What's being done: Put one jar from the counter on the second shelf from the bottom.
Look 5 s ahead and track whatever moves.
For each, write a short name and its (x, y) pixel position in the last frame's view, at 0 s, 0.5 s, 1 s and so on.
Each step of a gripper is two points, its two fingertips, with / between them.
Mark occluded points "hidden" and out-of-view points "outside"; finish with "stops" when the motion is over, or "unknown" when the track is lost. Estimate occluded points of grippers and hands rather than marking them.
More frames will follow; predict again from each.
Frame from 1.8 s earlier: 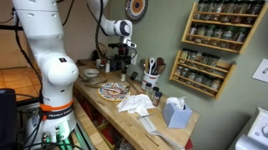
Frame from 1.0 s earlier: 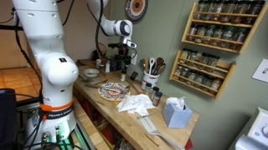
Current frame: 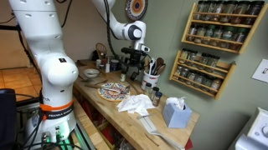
spice jar with pale contents: (147, 88) (147, 88) (147, 88) (147, 88) (147, 88) (147, 88) (147, 88) (147, 88) (147, 88) (147, 86) (148, 80)
gripper: (138, 75)/(128, 72) (141, 77)/(130, 73) (141, 76)/(130, 73) (143, 77)/(132, 73) (145, 81)/(135, 77) (147, 84)/(137, 80) (150, 85)/(140, 81) (152, 86)/(142, 83) (151, 88)/(143, 85) (151, 88)/(145, 86) (152, 80)/(146, 78)

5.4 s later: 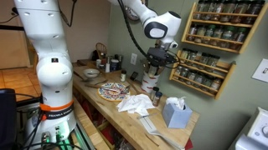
spice jar with pale contents: (153, 70) (169, 59) (185, 55) (196, 55) (208, 58) (219, 60) (221, 63) (220, 64) (222, 62) (224, 61) (224, 62)
gripper: (157, 69)/(150, 67) (175, 57)/(167, 55) (200, 51)/(190, 49) (202, 51)/(192, 49) (215, 52)/(204, 50) (226, 54)/(215, 53) (231, 59)/(220, 58) (230, 62)/(219, 60) (232, 61)/(216, 58) (234, 62)/(215, 58) (231, 69)/(215, 64)

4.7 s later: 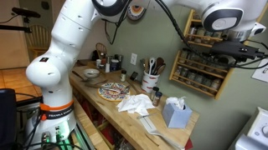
spice jar with pale contents: (225, 61) (223, 62) (221, 63) (221, 63) (221, 63) (222, 63) (222, 63) (222, 63) (221, 64) (219, 64) (217, 65)
gripper: (234, 66)/(215, 61) (227, 69)/(215, 65) (221, 68)/(220, 67) (224, 65)/(224, 65) (225, 63)/(225, 63) (228, 62)/(228, 62) (223, 62)/(223, 61) (225, 62)/(225, 62) (228, 64)/(228, 64) (230, 65)/(230, 65) (226, 66)/(226, 66)

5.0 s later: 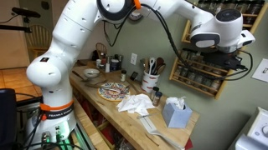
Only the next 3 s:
gripper: (226, 66)/(226, 66) (222, 67)/(221, 67) (220, 68)/(220, 68) (220, 68)/(220, 67) (223, 66)/(223, 66) (216, 61)/(215, 61) (203, 57)/(197, 55)

